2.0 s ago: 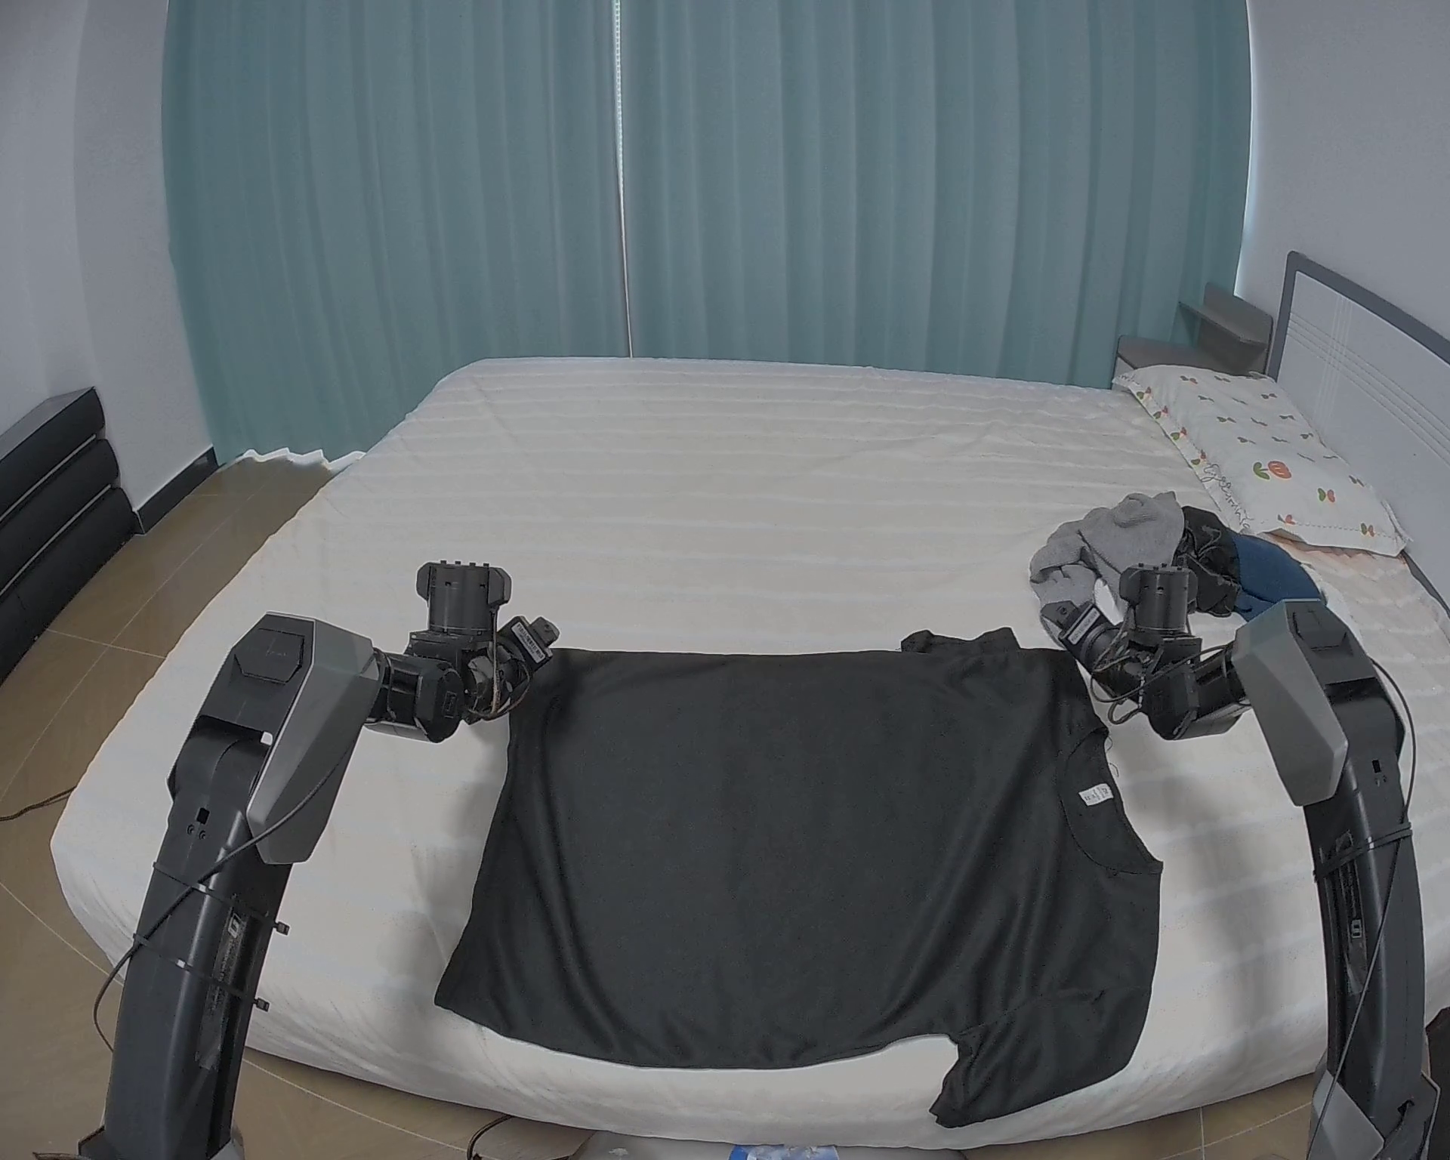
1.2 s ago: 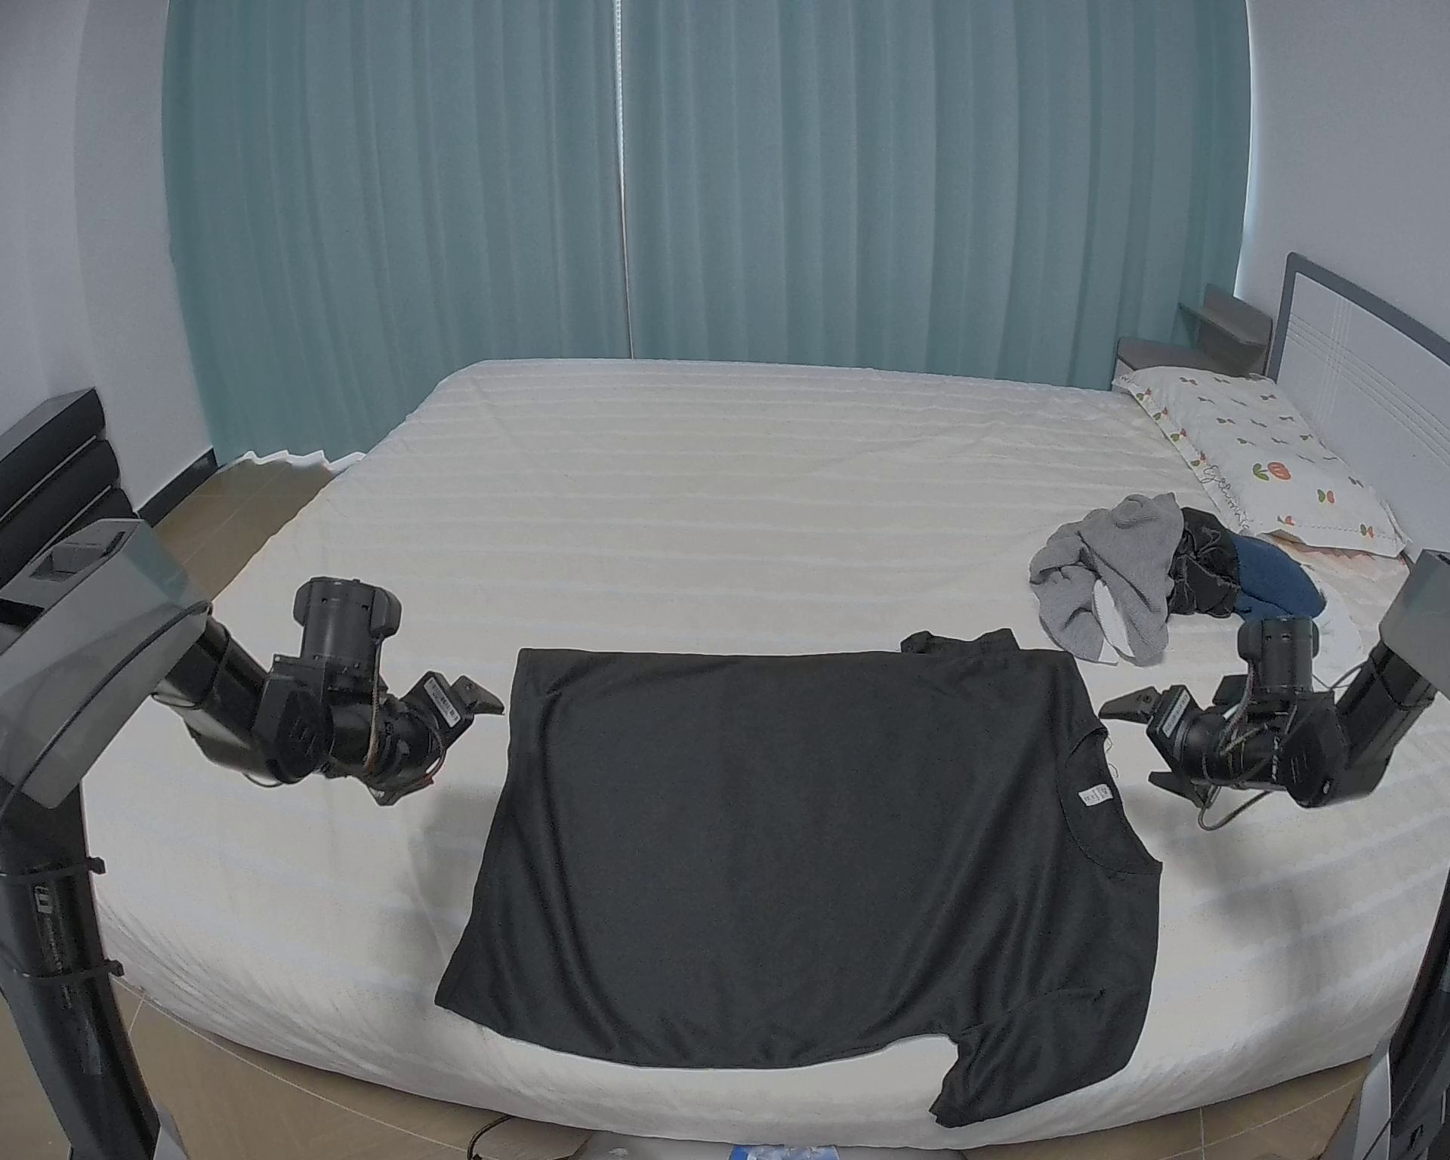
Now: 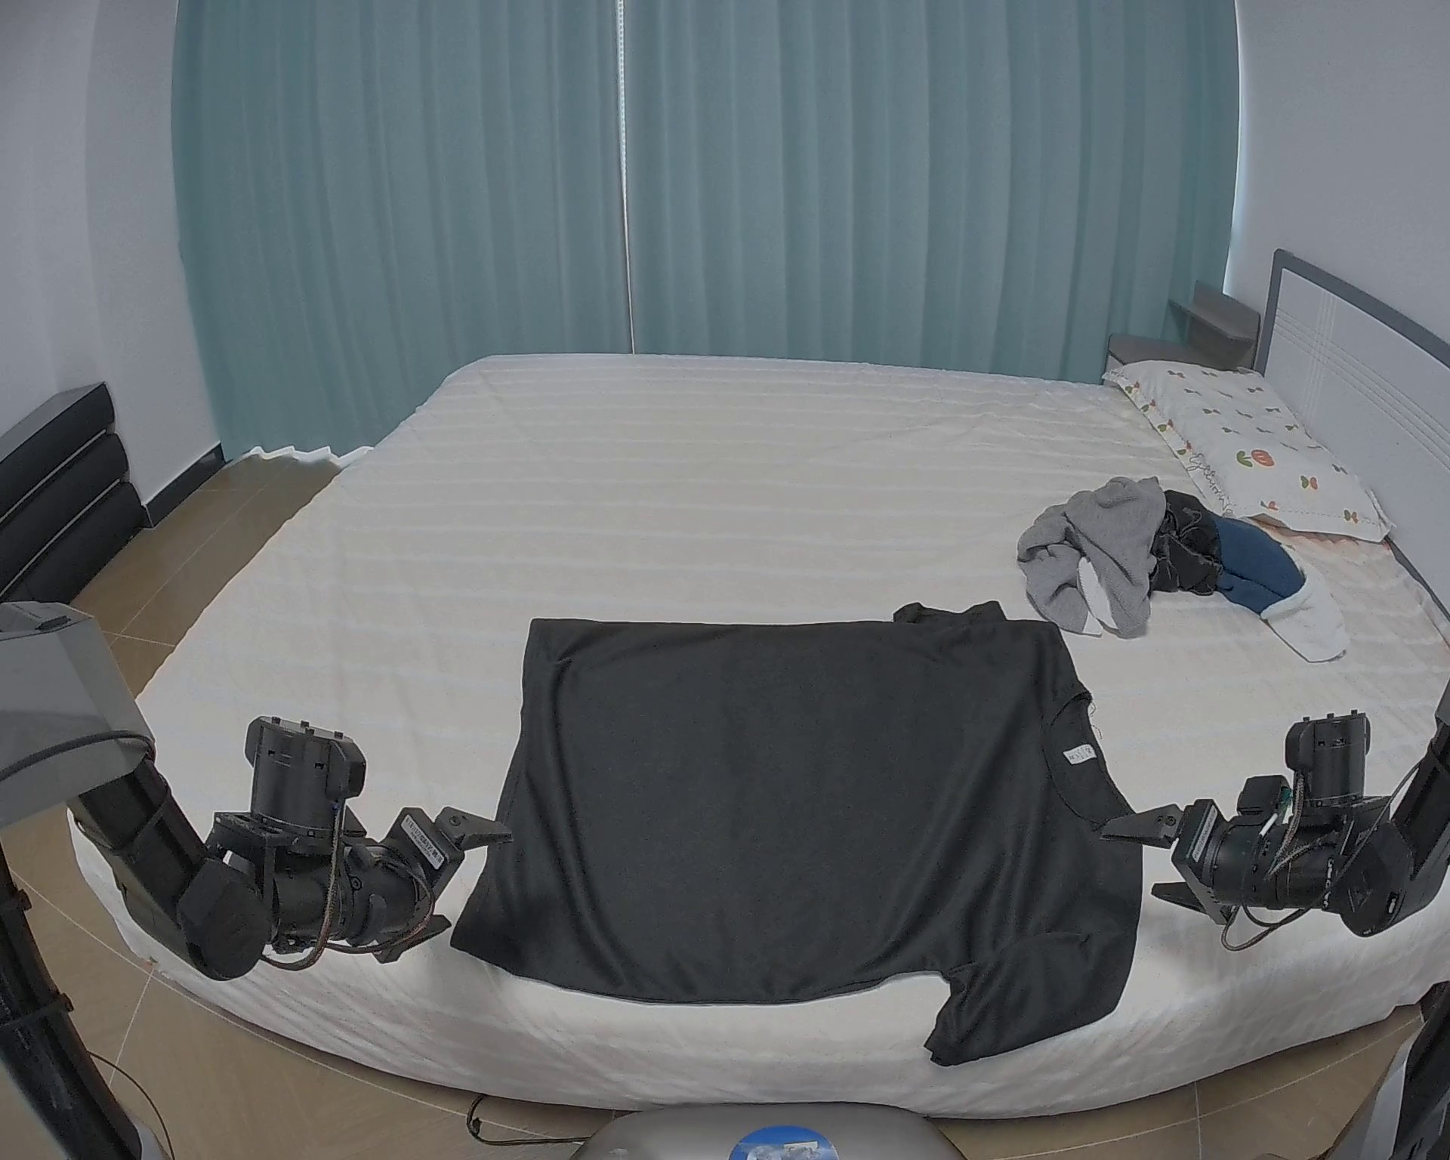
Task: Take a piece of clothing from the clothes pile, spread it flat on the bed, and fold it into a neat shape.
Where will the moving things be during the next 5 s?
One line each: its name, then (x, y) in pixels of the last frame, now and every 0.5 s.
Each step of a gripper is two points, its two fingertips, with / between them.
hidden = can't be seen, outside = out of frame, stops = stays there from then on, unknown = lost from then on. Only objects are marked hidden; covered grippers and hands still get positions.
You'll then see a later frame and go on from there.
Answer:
black T-shirt: (818, 809) (791, 816) (791, 777) (791, 773) (791, 769) (787, 768) (784, 766) (784, 766) (782, 766) (780, 759) (775, 745)
robot's left gripper: (446, 920)/(504, 837) (446, 930)/(504, 847) (440, 928)/(500, 849) (434, 903)/(499, 833) (460, 882)/(469, 874) (436, 901)/(441, 897) (419, 894)/(424, 890) (419, 890)/(423, 886) (424, 890)/(428, 885) (427, 858)/(431, 853) (427, 827)/(430, 822)
robot's right gripper: (1111, 821)/(1159, 878) (1096, 846)/(1147, 898) (1092, 850)/(1143, 901) (1091, 847)/(1143, 899) (1089, 850)/(1141, 901) (1083, 858)/(1136, 908) (1064, 861)/(1121, 908) (1047, 848)/(1106, 886) (1067, 856)/(1075, 862) (1067, 792)/(1070, 795) (1046, 730)/(1049, 733)

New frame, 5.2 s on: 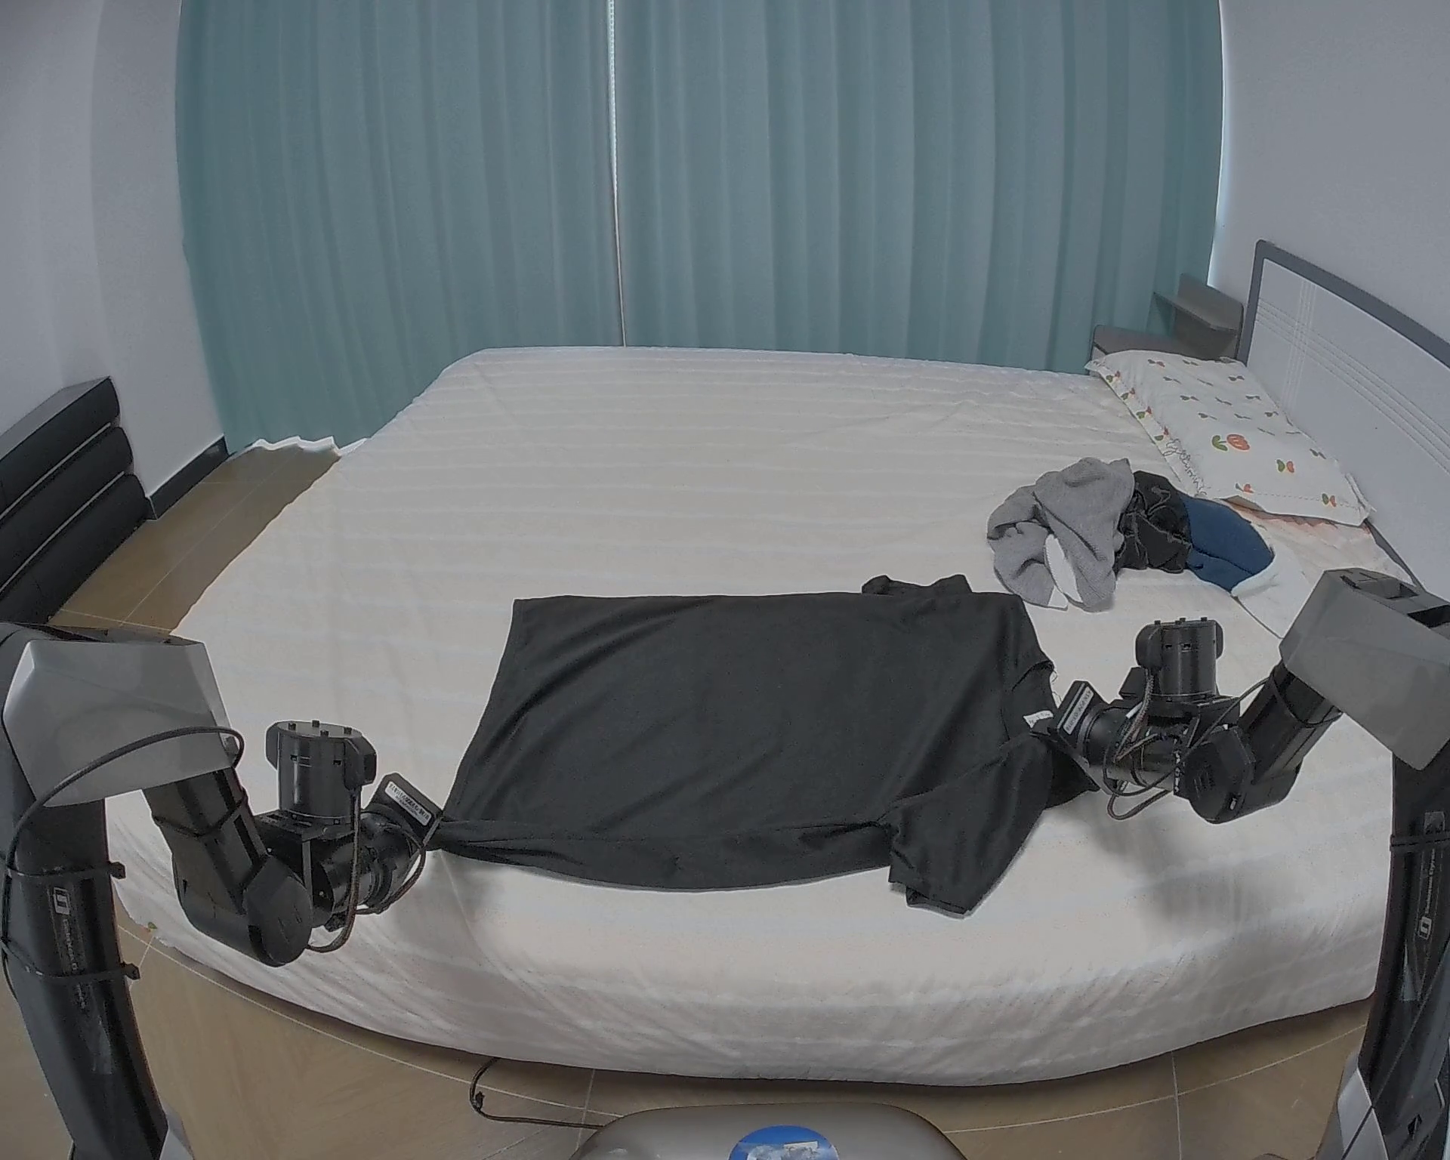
black T-shirt: (773, 739) (773, 739) (773, 739) (774, 740) (780, 752) (788, 782) (787, 800) stops
robot's left gripper: (426, 827)/(429, 821) (428, 834)/(432, 829) (428, 836)/(432, 831) (429, 838)/(432, 833) (417, 857)/(421, 852) (397, 912)/(402, 909) (400, 922)/(406, 919) (402, 924)/(407, 921) (402, 930)/(408, 927) (403, 936)/(409, 934) (403, 965)/(410, 963)
robot's right gripper: (1033, 717)/(1044, 729) (1009, 718)/(1065, 772) (981, 796)/(1044, 843) (996, 836)/(1005, 842) (1051, 879)/(1055, 881) (1107, 961)/(1111, 963) (1068, 960)/(1141, 981) (1055, 891)/(1131, 918) (1046, 887)/(1118, 912) (1104, 906)/(1108, 907) (1124, 915)/(1128, 916)

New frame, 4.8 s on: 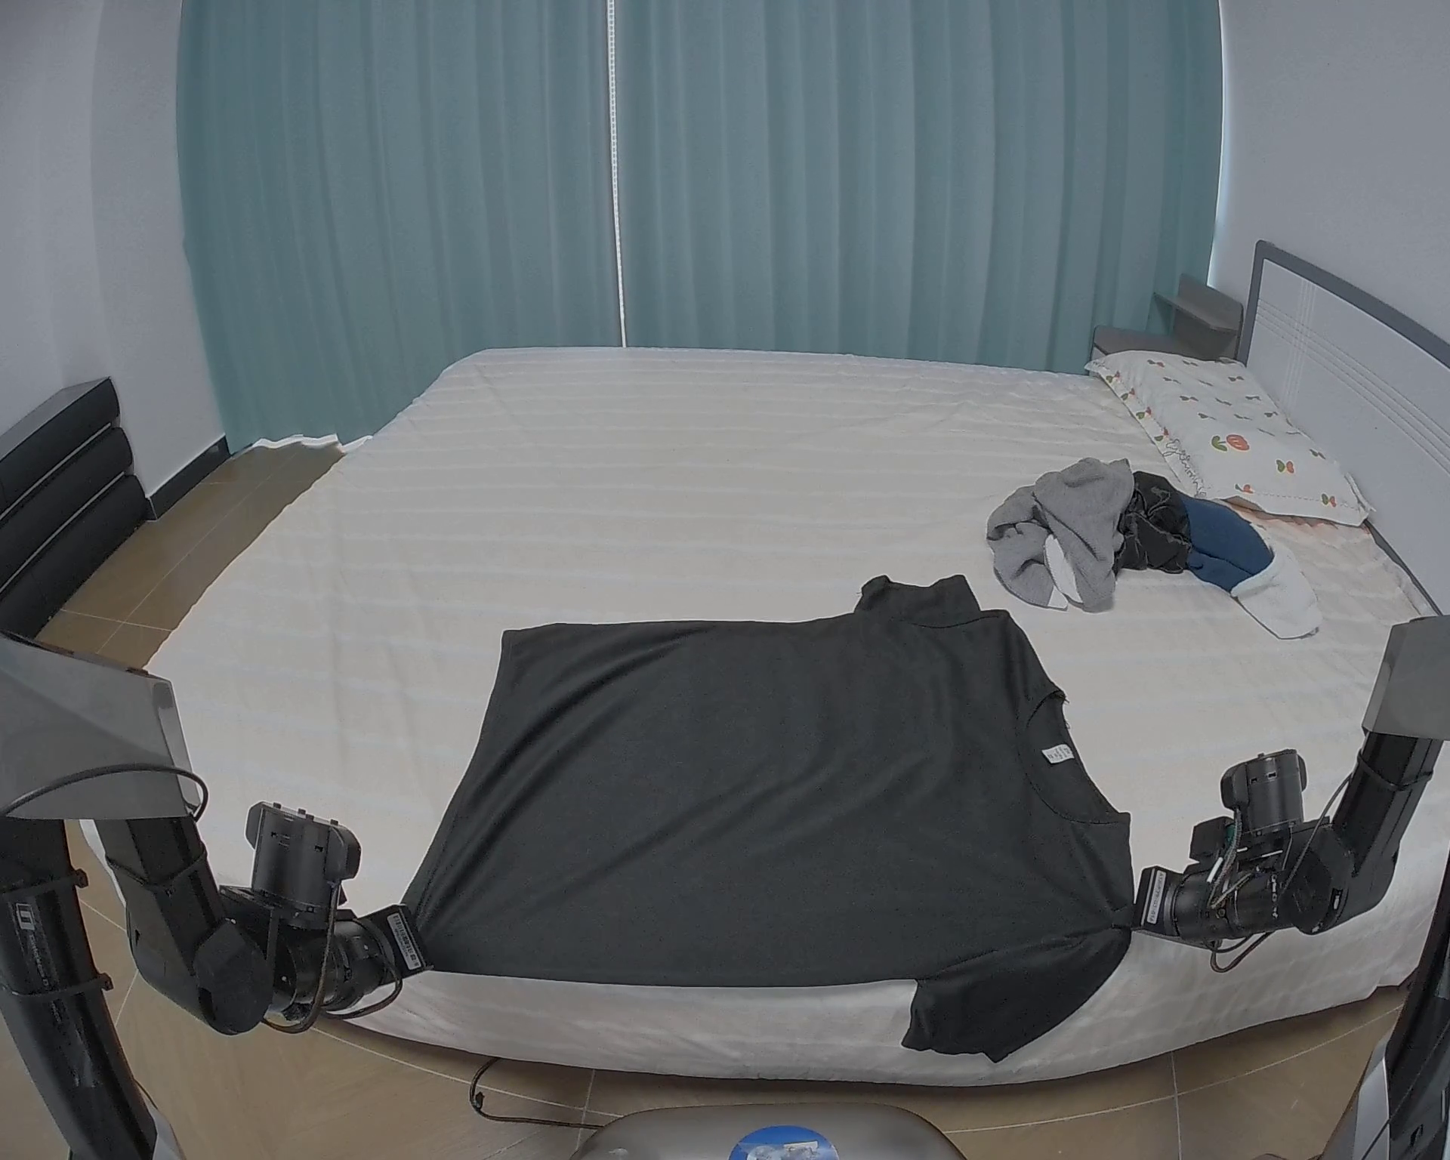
black T-shirt: (793, 804) (792, 809) (791, 811) (807, 811) (837, 817) (858, 845) (849, 878) (830, 884) (814, 887) stops
robot's left gripper: (403, 952)/(409, 950) (401, 982)/(421, 977) (369, 973)/(460, 944) (358, 924)/(436, 873) (362, 916)/(439, 865) (384, 905)/(458, 845) (407, 910)/(478, 844) (424, 891)/(496, 823) (436, 791)/(503, 717) (456, 719)/(514, 652) (485, 714)/(540, 654)
robot's right gripper: (1122, 911)/(1126, 912) (1122, 916)/(1126, 917) (1093, 859)/(1159, 893) (1090, 804)/(1148, 857) (1084, 797)/(1141, 852) (1079, 792)/(1137, 847) (1079, 793)/(1137, 848) (1079, 793)/(1136, 847) (1076, 792)/(1132, 849) (1068, 796)/(1125, 853) (1063, 798)/(1120, 857)

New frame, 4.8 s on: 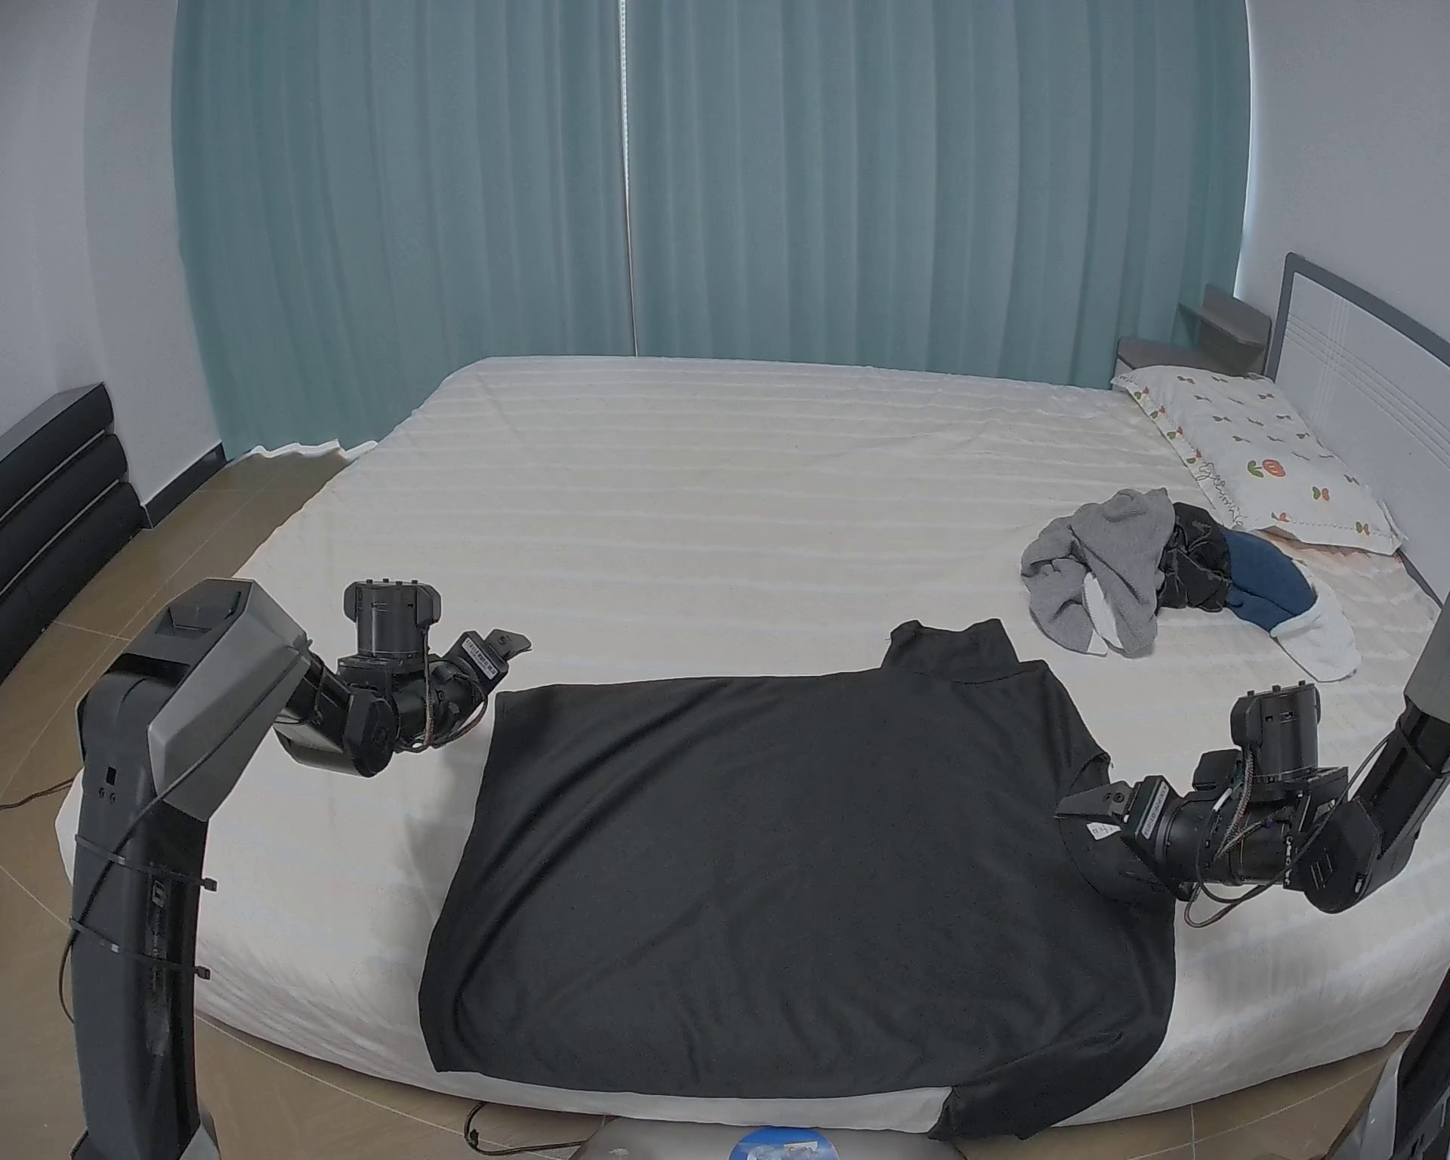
black T-shirt: (804, 888) (804, 888) (800, 883) (796, 877) (795, 875) (795, 875) (795, 877) (795, 871) (801, 846) (803, 849) (806, 859)
robot's left gripper: (472, 709)/(527, 648) (499, 714)/(546, 666) (502, 662)/(505, 659) (484, 638)/(488, 635) (477, 633)/(480, 630) (477, 636)/(481, 633) (483, 640)/(487, 637) (484, 637)/(488, 634) (481, 604)/(484, 601) (487, 606)/(490, 603) (489, 654)/(523, 629)
robot's right gripper: (1064, 799)/(1121, 856) (1062, 798)/(1119, 857) (1064, 793)/(1120, 853) (1070, 746)/(1121, 810) (1062, 663)/(1116, 722) (1021, 655)/(1080, 698) (1012, 658)/(1068, 697) (1052, 652)/(1055, 655) (1087, 603)/(1089, 605) (1084, 612)/(1087, 614) (1052, 632)/(1091, 660)

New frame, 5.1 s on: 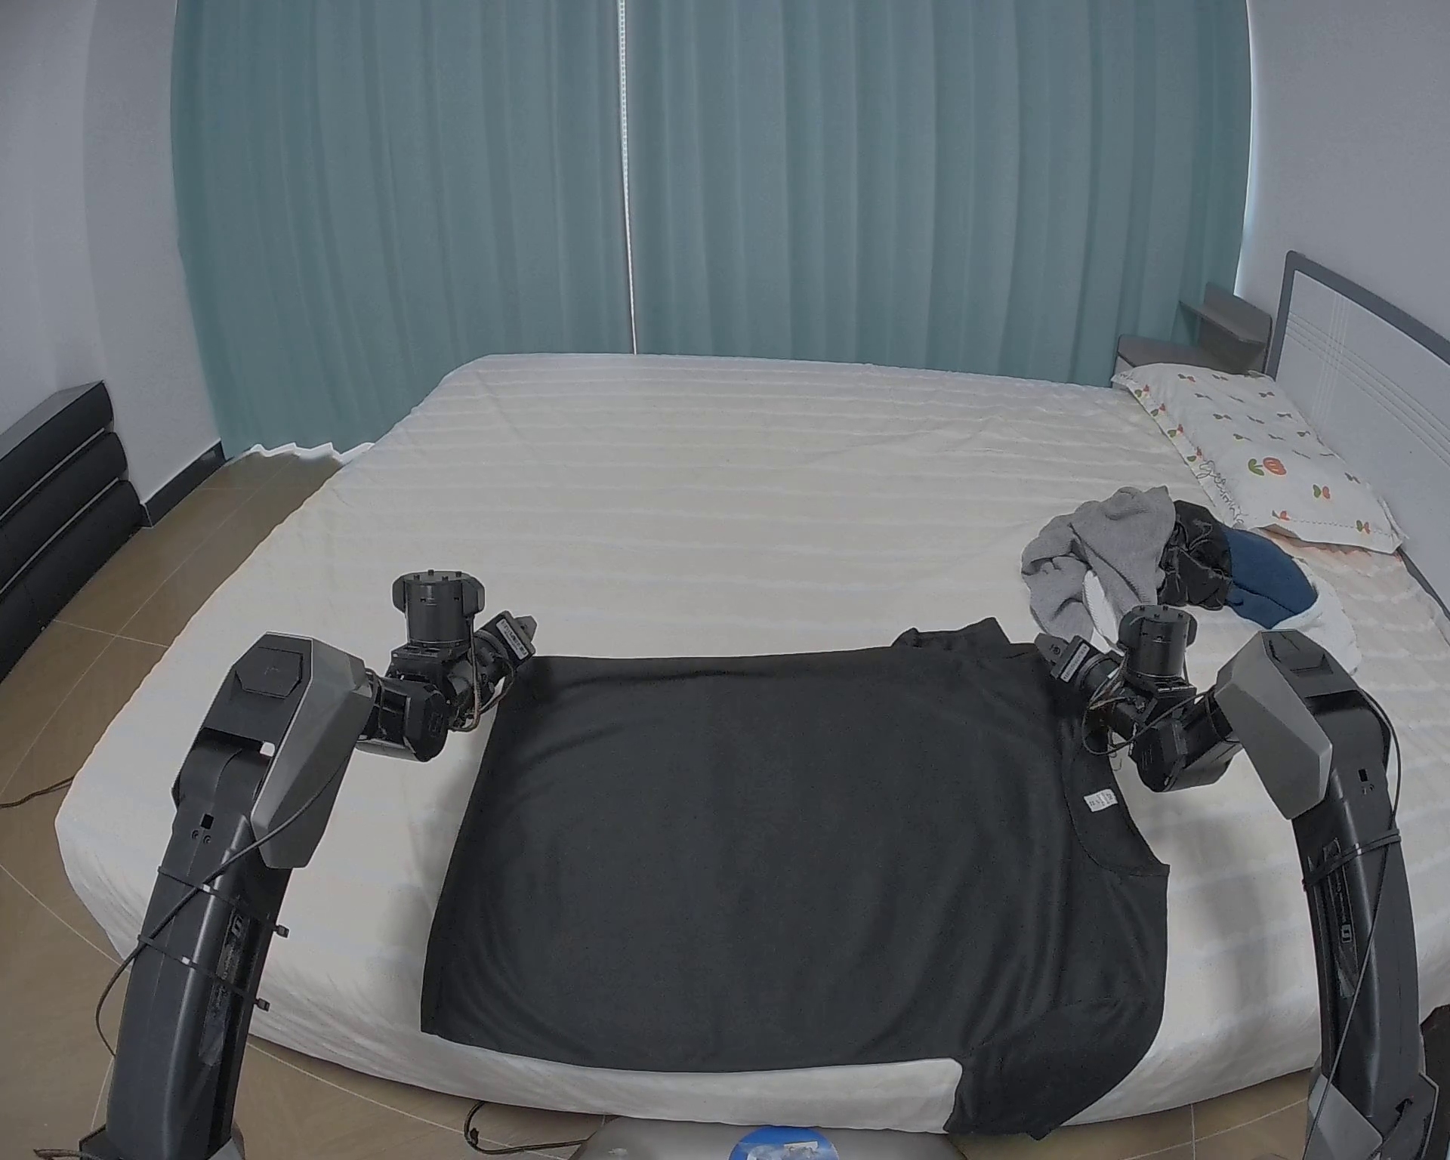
black T-shirt: (807, 861) (807, 861) (807, 856) (807, 832) (806, 806) (791, 789) (774, 795) stops
robot's left gripper: (479, 664)/(533, 624) (444, 680)/(507, 631) (410, 735)/(477, 678) (397, 848)/(459, 782) (404, 898)/(462, 833) (417, 904)/(476, 838) (406, 921)/(475, 873) (392, 947)/(464, 902) (398, 939)/(473, 901) (427, 923)/(432, 920) (405, 914)/(409, 912)
robot's right gripper: (1046, 631)/(1097, 669) (1068, 643)/(1121, 686) (1089, 698)/(1143, 744) (1091, 827)/(1138, 870) (1095, 856)/(1142, 896) (1094, 857)/(1141, 897) (1093, 858)/(1140, 898) (1089, 863)/(1137, 902) (1087, 861)/(1135, 901) (1086, 861)/(1134, 900) (1089, 846)/(1141, 887)

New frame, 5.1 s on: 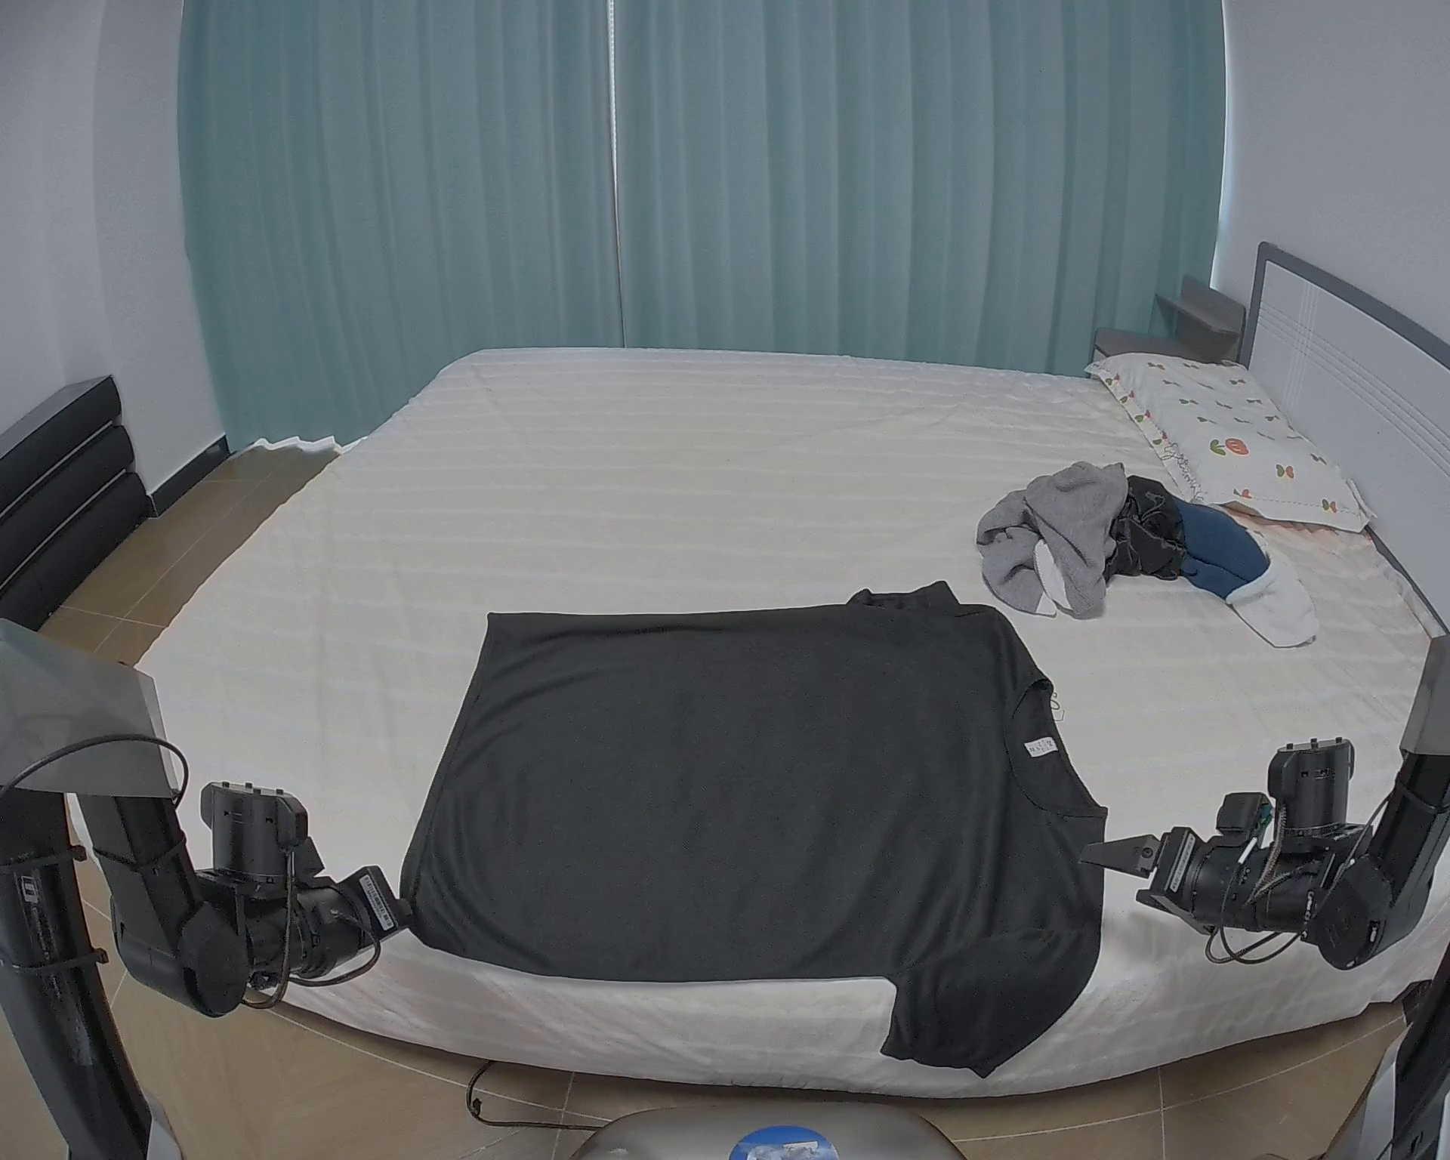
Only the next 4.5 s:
robot's left gripper: (399, 907)/(403, 905) (378, 879)/(381, 876) (379, 866)/(382, 863) (380, 868)/(383, 865) (380, 869)/(383, 866) (380, 871)/(383, 867) (380, 870)/(383, 867) (379, 871)/(382, 867) (372, 873)/(376, 870) (369, 902)/(373, 899)
robot's right gripper: (1087, 844)/(1141, 885) (1058, 857)/(1105, 888) (1074, 826)/(1077, 828) (1047, 779)/(1084, 808) (1060, 833)/(1119, 870) (1042, 888)/(1101, 915) (1022, 895)/(1082, 917) (1075, 923)/(1078, 924) (1103, 946)/(1107, 947) (1119, 965)/(1122, 966)

